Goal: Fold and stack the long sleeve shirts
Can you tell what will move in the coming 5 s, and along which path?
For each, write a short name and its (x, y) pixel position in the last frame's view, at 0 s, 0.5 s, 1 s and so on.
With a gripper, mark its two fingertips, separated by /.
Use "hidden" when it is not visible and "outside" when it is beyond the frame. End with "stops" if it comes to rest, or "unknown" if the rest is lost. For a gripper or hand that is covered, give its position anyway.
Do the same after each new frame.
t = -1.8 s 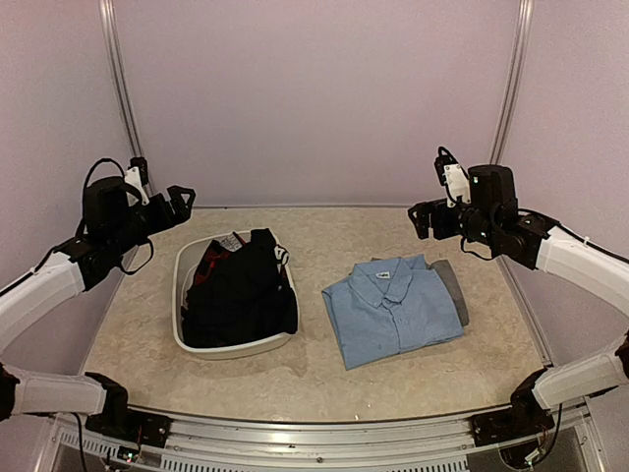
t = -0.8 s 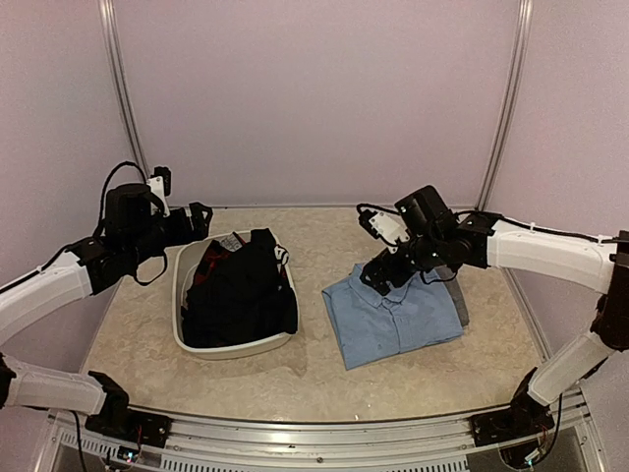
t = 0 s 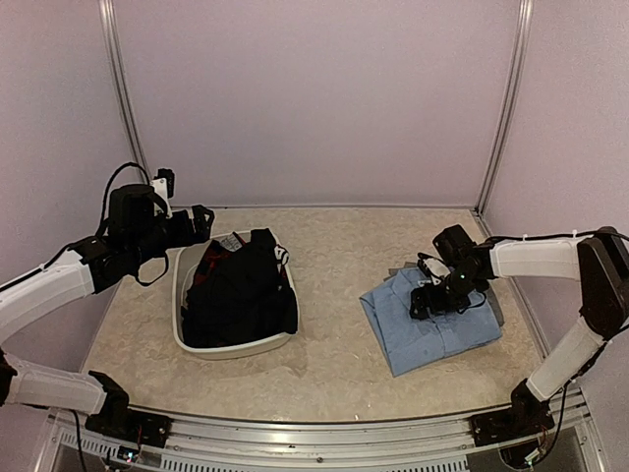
folded light blue shirt: (430, 320) (455, 308) (463, 304) stops
folded gray shirt: (446, 306) (469, 302) (477, 301) stops
white laundry basket: (236, 295) (236, 295) (236, 295) (235, 292) (226, 272) (207, 246) (200, 237) stops
black long sleeve shirt: (242, 293) (242, 293) (242, 293) (241, 289) (231, 268) (211, 241) (203, 231) (203, 231) (209, 215) (251, 206) (330, 241)
red and black plaid shirt: (237, 281) (237, 281) (237, 281) (236, 278) (227, 260) (211, 238) (204, 230) (204, 230) hidden hidden (204, 230)
robot's left gripper: (177, 220)/(213, 214) (178, 221)/(214, 216) (169, 277)/(199, 268) (166, 299)/(180, 293) (173, 266)/(174, 265) (145, 242)/(163, 242) (146, 197)/(176, 194) (200, 223)/(213, 222) (217, 165)/(219, 165) (291, 91)/(291, 91) (322, 52)/(322, 52)
robot's right gripper: (412, 314)/(442, 308) (443, 299)/(475, 299) (412, 259)/(445, 254) (397, 267)/(428, 260) (391, 265)/(420, 258) (392, 267)/(421, 260) (389, 269)/(417, 262) (386, 267)/(415, 260) (390, 272)/(420, 265) (416, 247)/(449, 243) (423, 224)/(449, 216)

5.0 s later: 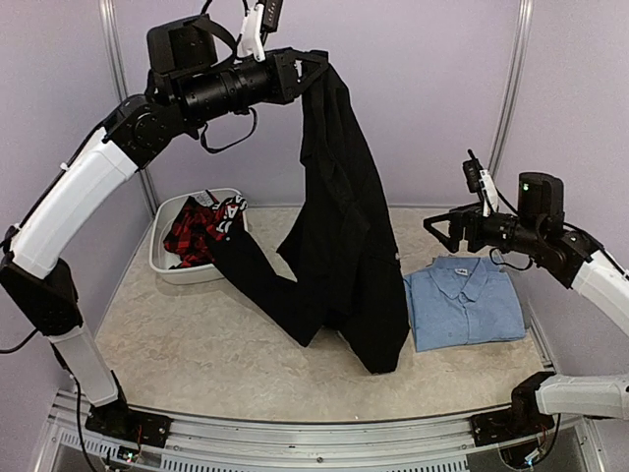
black long sleeve shirt: (334, 246) (337, 262) (339, 274) (339, 277) (345, 277) (364, 275) (376, 280) (384, 283) (386, 284) (382, 275) (376, 267)
robot's left gripper: (326, 62)/(326, 62) (370, 136)/(370, 136) (373, 141)/(373, 141) (371, 157)/(371, 157) (306, 157)/(331, 162) (296, 213)/(314, 240) (311, 258)/(324, 289) (331, 301)/(340, 336) (336, 302)/(337, 307) (350, 224)/(350, 225) (340, 196)/(340, 196)
robot's right gripper: (425, 222)/(449, 214) (391, 232)/(406, 215) (358, 239)/(377, 228) (360, 212)/(362, 211) (384, 184)/(385, 184) (433, 173)/(433, 173) (473, 154)/(473, 154) (456, 187)/(456, 187) (460, 197)/(460, 197) (444, 209)/(468, 206) (421, 198)/(444, 186)

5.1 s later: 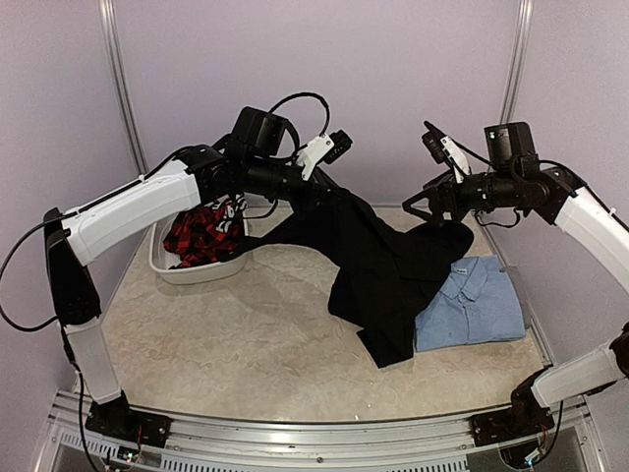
black long sleeve shirt: (374, 265) (375, 266) (383, 267) (400, 257) (412, 255) (415, 259) (419, 261) (418, 261) stops
robot's left gripper: (346, 198)/(346, 198) (363, 205)/(363, 205) (357, 220)/(357, 220) (341, 205)/(358, 227) (344, 236)/(357, 270) (372, 314)/(374, 342) (378, 325)/(381, 347) (366, 334)/(369, 346) (361, 324)/(361, 324) (300, 187)/(300, 187) (293, 225)/(308, 241)
robot's right gripper: (404, 206)/(424, 190) (361, 231)/(373, 211) (362, 221)/(371, 208) (388, 180)/(388, 180) (462, 134)/(462, 134) (490, 142)/(490, 142) (488, 145)/(488, 145) (486, 145)/(486, 145) (485, 148)/(486, 148) (479, 149)/(479, 149) (475, 154)/(475, 154)

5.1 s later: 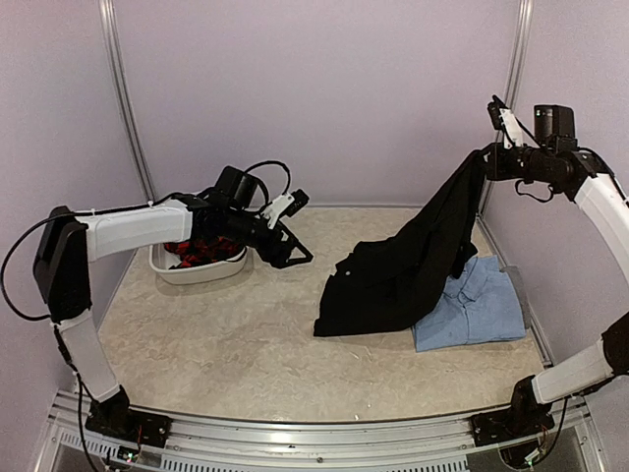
black long sleeve shirt: (413, 263) (409, 269) (409, 269) (405, 267) (365, 214) (369, 226) (391, 254) (389, 263) (381, 270) stops
robot's left gripper: (297, 243)/(310, 258) (322, 273)/(328, 287) (335, 290)/(339, 300) (334, 291)/(334, 291) (263, 152)/(263, 152) (236, 150)/(237, 150) (283, 260)/(288, 260) (278, 244)/(280, 244) (274, 255)/(282, 255) (287, 258)/(302, 262) (285, 293)/(301, 298)
robot's right gripper: (475, 157)/(475, 157) (472, 169)/(472, 169) (471, 170)/(472, 170) (471, 171)/(472, 171) (481, 169)/(481, 169) (484, 168)/(484, 168) (498, 195)/(499, 195) (496, 207)/(497, 207) (492, 214)/(492, 214) stops

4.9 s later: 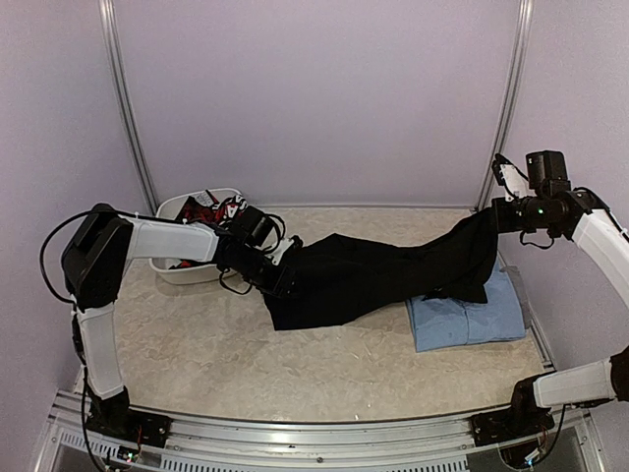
black long sleeve shirt: (378, 271) (378, 271) (378, 271) (378, 271) (378, 272) (378, 272) (374, 264) (358, 233) (337, 226) (325, 212) (357, 184)
robot's left gripper: (287, 290)/(302, 295) (280, 289)/(298, 297) (281, 283)/(300, 292) (286, 288)/(301, 295) (287, 291)/(298, 296) (295, 296)/(295, 296) (293, 269)/(293, 269) (250, 167)/(250, 167) (185, 116)/(185, 116) (196, 82)/(196, 82) (198, 58)/(198, 58)
robot's right gripper: (488, 215)/(488, 215) (486, 216)/(486, 216) (486, 216)/(486, 216) (485, 216)/(485, 216) (483, 217)/(483, 217) (482, 217)/(482, 217) (481, 216)/(482, 216) (471, 150)/(471, 150) (493, 124)/(493, 124) (467, 91)/(467, 91) (491, 33)/(492, 33)

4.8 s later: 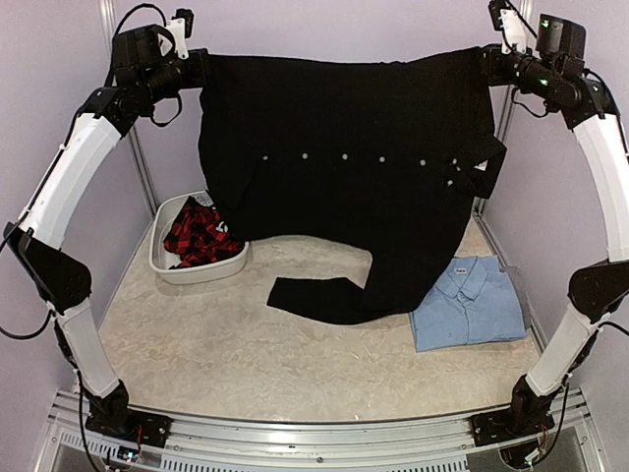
white laundry basket: (200, 237) (200, 237) (200, 237) (200, 237) (200, 237) (200, 237) (198, 237) (186, 234) (174, 231) stops
black long sleeve shirt: (352, 172) (368, 206) (354, 289) (355, 309) (356, 329) stops
red and black plaid shirt: (204, 230) (204, 230) (204, 230) (204, 230) (204, 230) (204, 230) (203, 230) (192, 228) (181, 225) stops
robot's left gripper: (210, 58)/(210, 58) (221, 181)/(221, 181) (228, 269)/(228, 269) (246, 312)/(258, 329) (244, 263)/(272, 282) (219, 252)/(253, 251) (230, 242)/(253, 245) (192, 249)/(212, 252) (197, 221)/(233, 224) (238, 219)/(277, 228) (261, 273)/(295, 294)
robot's right gripper: (476, 55)/(476, 55) (485, 156)/(485, 156) (477, 247)/(478, 247) (480, 274)/(499, 280) (463, 264)/(483, 270) (408, 262)/(431, 261) (399, 258)/(420, 256) (398, 263)/(419, 261) (405, 279)/(426, 276) (405, 282)/(418, 278) (416, 273)/(417, 273)

